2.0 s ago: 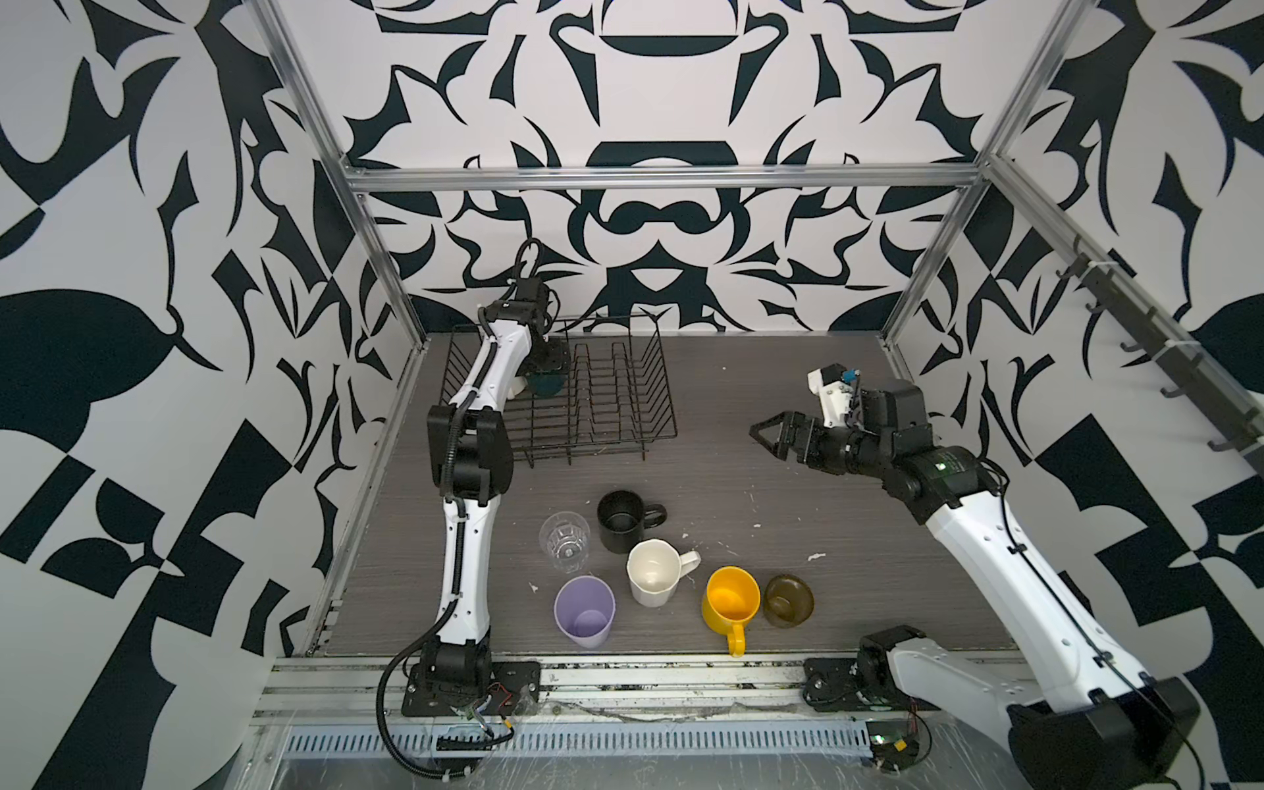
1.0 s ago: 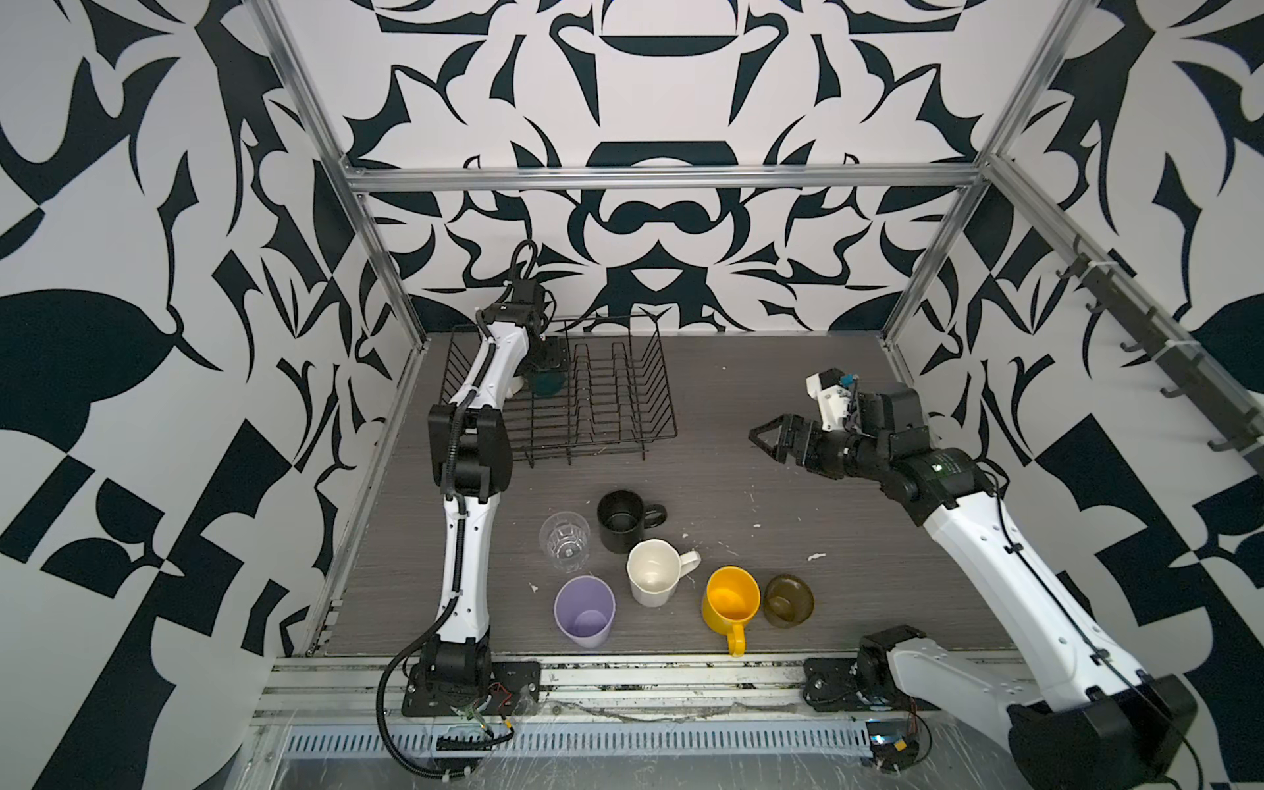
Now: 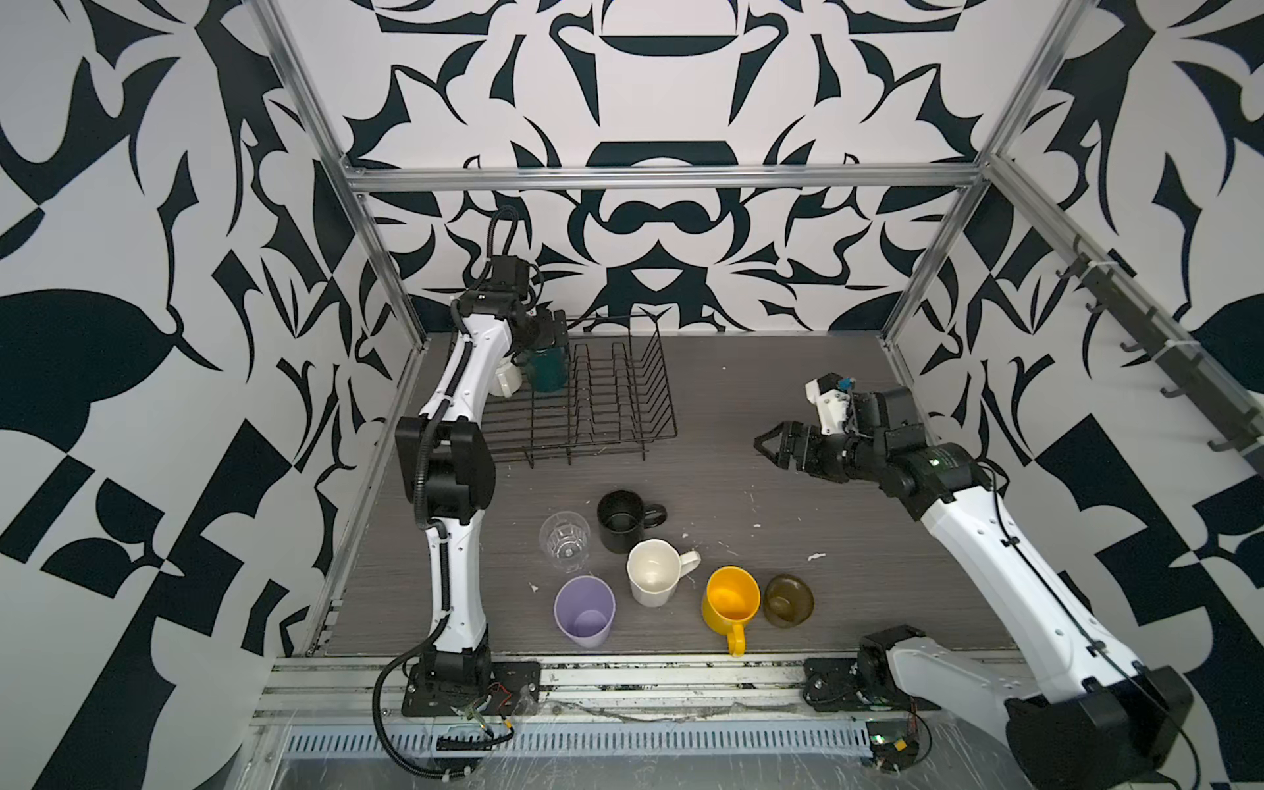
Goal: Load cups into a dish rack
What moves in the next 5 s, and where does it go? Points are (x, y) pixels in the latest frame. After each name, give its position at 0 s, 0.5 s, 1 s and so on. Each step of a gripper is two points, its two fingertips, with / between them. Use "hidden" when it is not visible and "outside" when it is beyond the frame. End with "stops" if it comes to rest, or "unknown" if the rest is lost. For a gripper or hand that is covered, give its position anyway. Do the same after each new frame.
white mug: (658, 573) (658, 573) (658, 573) (658, 573) (658, 573) (658, 573) (655, 573) (666, 536) (682, 491) (698, 446) (693, 427)
left gripper: (565, 338)/(547, 328) (571, 326)/(561, 310) (560, 340)/(551, 321) (554, 335)/(548, 313) (548, 364)/(542, 340) (542, 371)/(536, 347) (538, 373)/(532, 351) (541, 381)/(535, 357) (547, 390)/(541, 363) (552, 399)/(546, 370) (576, 413)/(566, 377)
right gripper: (752, 444)/(762, 433) (743, 456)/(751, 444) (714, 491)/(722, 478) (690, 527)/(695, 511) (671, 554)/(667, 536) (663, 564)/(654, 547) (660, 568)/(650, 554) (675, 534)/(669, 521) (695, 491)/(692, 478) (715, 447)/(716, 435) (713, 428)/(715, 417)

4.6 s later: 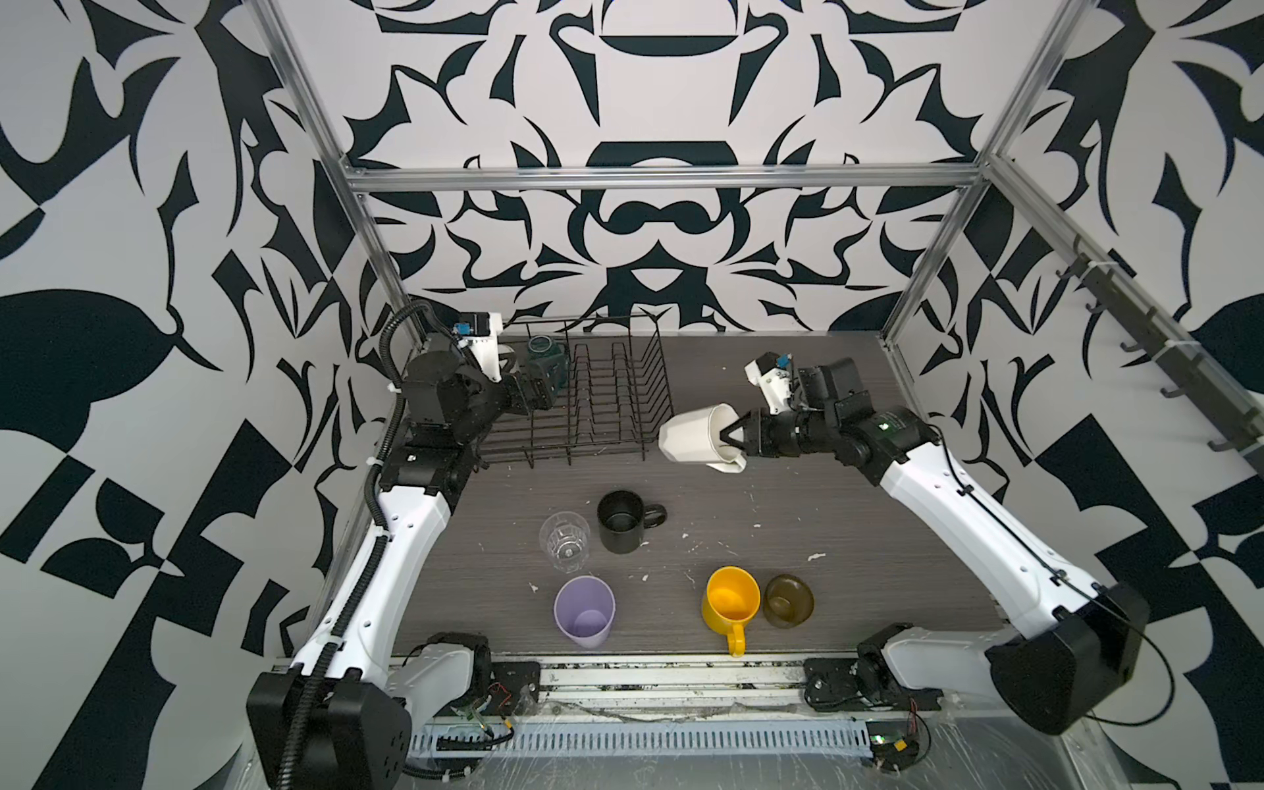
white mug: (701, 436) (691, 424) (680, 412) (668, 405) (649, 409) (639, 409) stops
left gripper: (553, 401)/(547, 371) (581, 416)/(571, 378) (609, 431)/(595, 385) (634, 442)/(616, 391) (641, 444)/(625, 397) (644, 444)/(628, 399) (645, 443)/(629, 399) (646, 441)/(630, 399) (646, 436)/(632, 399) stops
right gripper: (719, 438)/(721, 427) (712, 426)/(713, 415) (705, 413)/(705, 403) (695, 405)/(695, 395) (679, 409)/(679, 399) (669, 409)/(669, 399) (665, 410)/(665, 400) (662, 411)/(662, 401) (662, 409)/(662, 399) (664, 409)/(664, 396) (676, 404)/(677, 391)

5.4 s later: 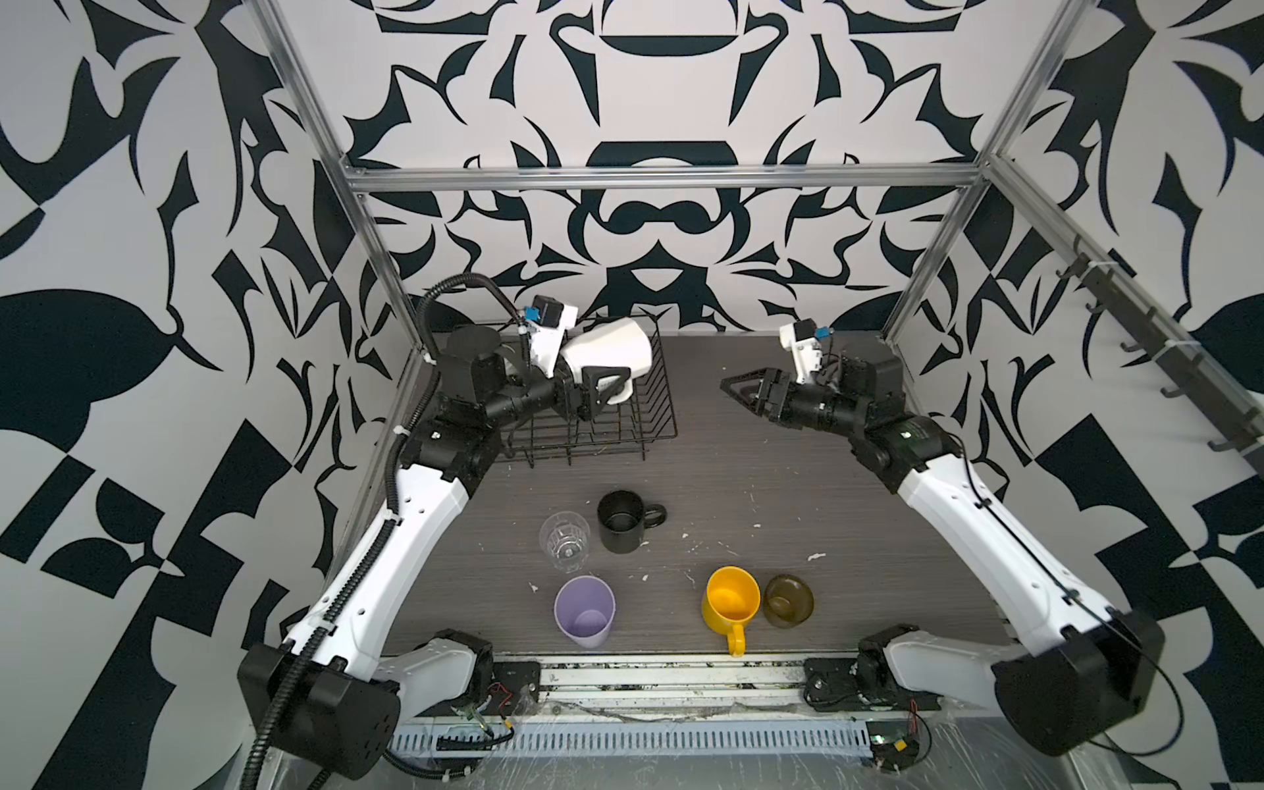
white mug: (608, 355) (564, 368) (517, 376) (493, 390) (483, 401) stops
left gripper: (632, 373)/(616, 348) (584, 368)/(572, 350) (542, 371)/(525, 356) (516, 379)/(493, 367) (504, 387)/(475, 382) (496, 391)/(464, 390) (497, 393)/(464, 393) (499, 393)/(466, 393) (505, 388)/(464, 388) (503, 379)/(466, 376) (499, 365)/(469, 356)
right gripper: (719, 385)/(729, 379) (741, 393)/(751, 386) (741, 400)/(751, 392) (742, 403)/(752, 395) (746, 406)/(756, 400) (747, 410)/(757, 402) (748, 412)/(758, 404) (749, 413)/(758, 407) (749, 414)/(758, 407) (746, 421)/(755, 412) (733, 434)/(742, 424)

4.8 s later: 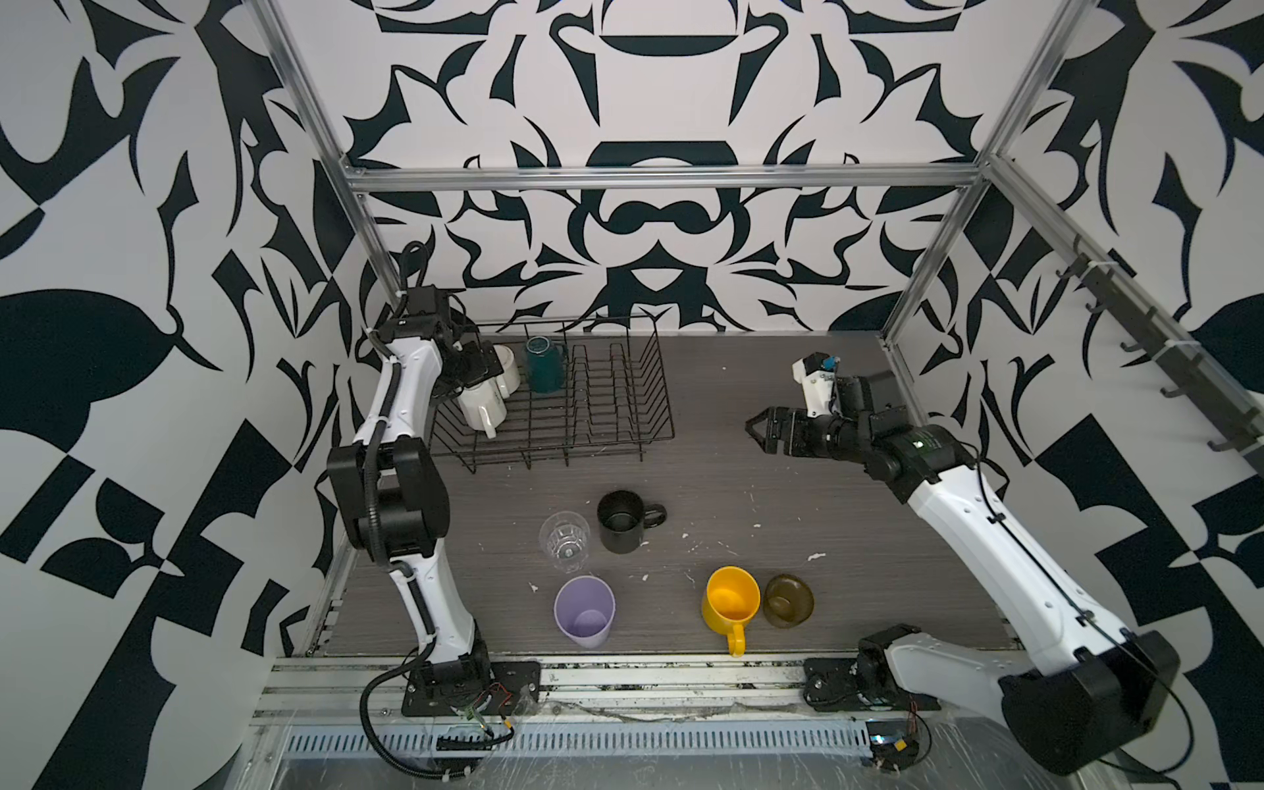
purple cup: (585, 610) (585, 610) (585, 610) (585, 610) (586, 613) (609, 588) (672, 490) (685, 413) (667, 388) (644, 397) (636, 394)
left gripper: (502, 373)/(468, 367) (495, 360)/(472, 340) (489, 370)/(474, 344) (485, 376)/(471, 349) (483, 379)/(469, 351) (482, 382)/(468, 353) (497, 382)/(482, 354) (525, 393)/(512, 364) (575, 396)/(568, 374) (596, 397)/(591, 383) (610, 404)/(600, 385)
right gripper: (745, 427)/(752, 417) (701, 460)/(711, 447) (651, 538)/(656, 521) (608, 600)/(603, 582) (600, 618)/(590, 602) (628, 596)/(617, 581) (698, 499)/(691, 484) (712, 421)/(710, 410) (703, 402)/(703, 385) (685, 411)/(685, 391) (680, 407)/(680, 386)

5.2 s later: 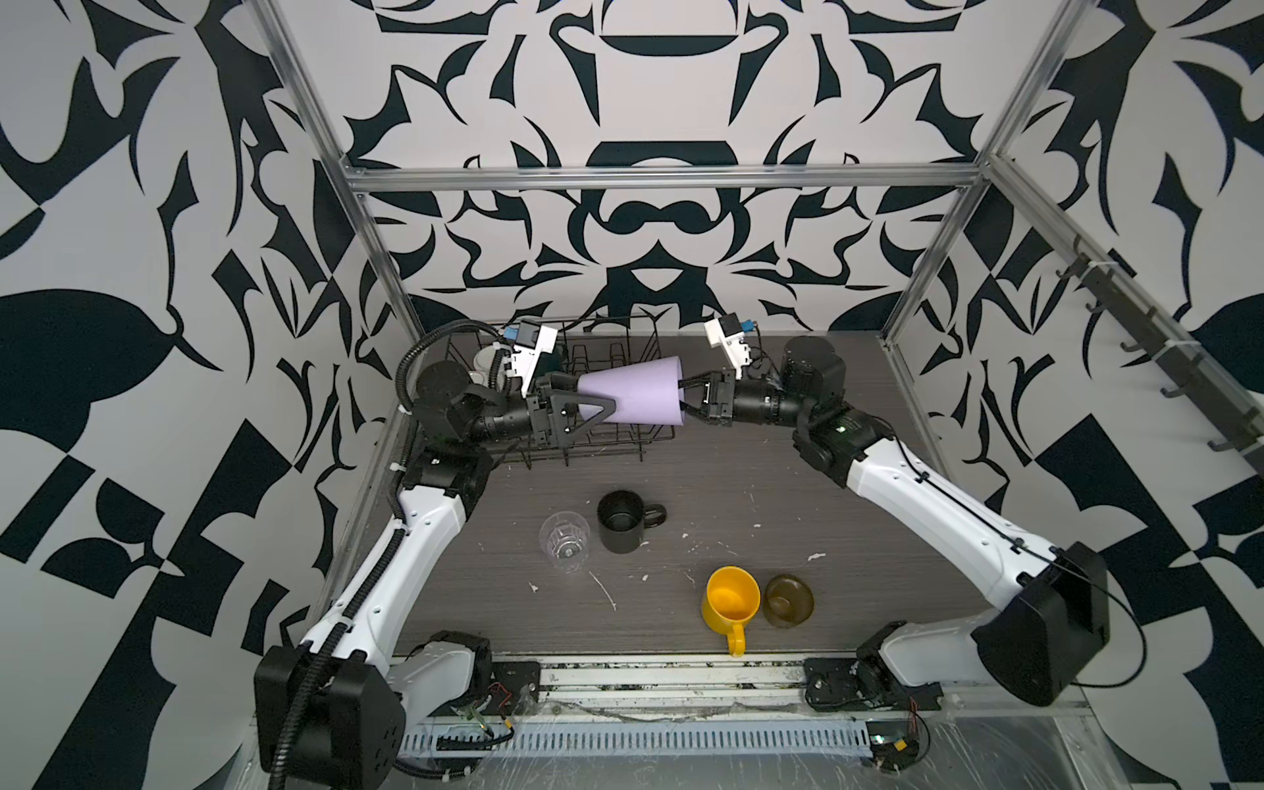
purple cup: (632, 393) (622, 400) (617, 397) (618, 397) (622, 397) (624, 346) (611, 332) (604, 338) (607, 343) (610, 347) (615, 351)
left gripper: (616, 407)/(604, 385) (620, 409)/(610, 390) (618, 404)/(609, 388) (618, 403)/(608, 387) (624, 401)/(614, 385) (628, 346)/(616, 332) (618, 328)/(603, 315) (613, 332)/(591, 322) (622, 339)/(593, 332) (628, 346)/(596, 340) (633, 351)/(600, 346)
right gripper: (677, 405)/(677, 383) (667, 410)/(667, 389) (663, 407)/(663, 387) (662, 407)/(662, 387) (666, 409)/(666, 387) (711, 399)/(721, 389) (732, 415)/(742, 406) (743, 433)/(751, 423) (745, 440)/(752, 430) stops

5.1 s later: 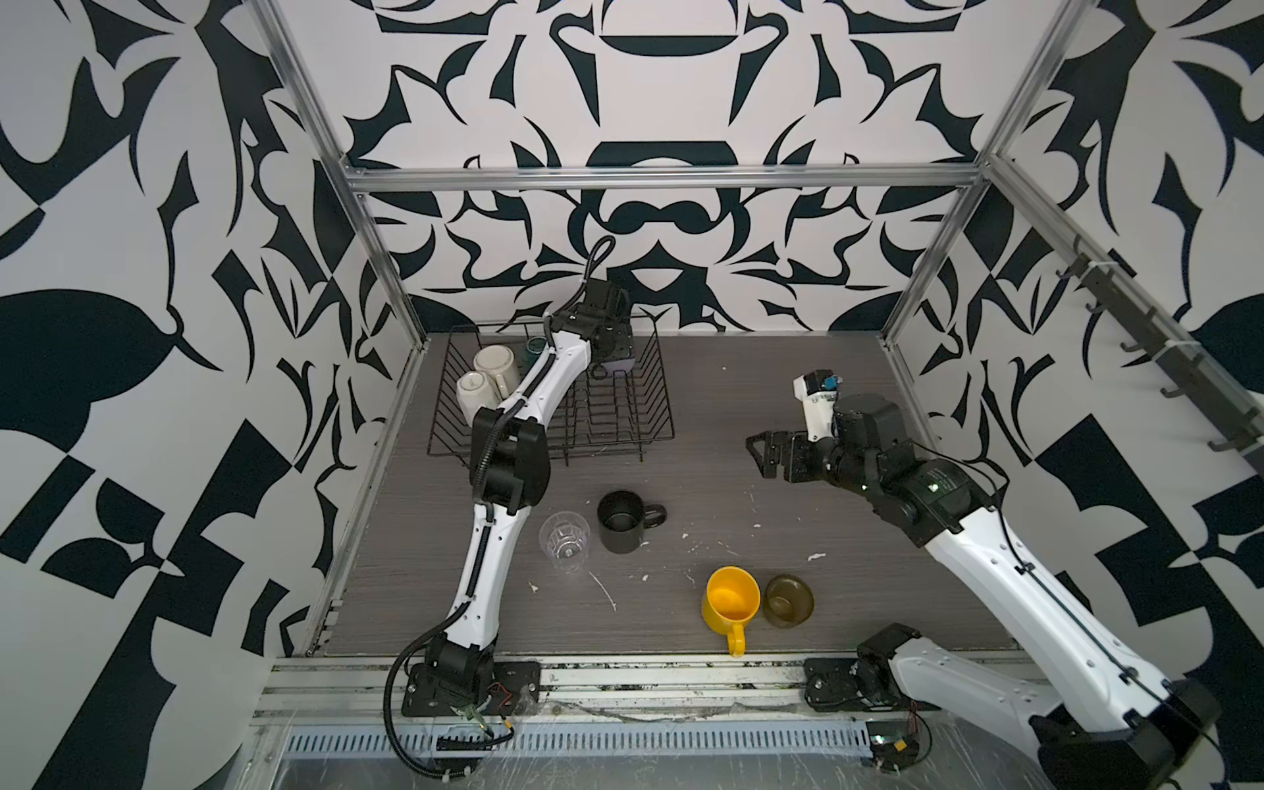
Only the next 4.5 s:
olive glass cup: (788, 600) (788, 600) (788, 600) (788, 600) (788, 600) (788, 600) (787, 595) (792, 577) (802, 512) (752, 440)
left gripper: (634, 352)/(600, 348) (640, 352)/(600, 348) (642, 350)/(600, 346) (618, 333)/(603, 314) (583, 375)/(572, 350) (570, 393)/(562, 363) (568, 399)/(560, 369) (567, 402)/(559, 372) (576, 401)/(567, 373) (602, 385)/(591, 363)
right gripper: (747, 444)/(754, 434) (747, 446)/(754, 436) (747, 448)/(754, 438) (764, 486)/(772, 474) (785, 546)/(791, 530) (806, 592)/(803, 575) (803, 596)/(795, 581) (801, 585)/(792, 570) (812, 522)/(803, 507) (764, 452)/(762, 434)

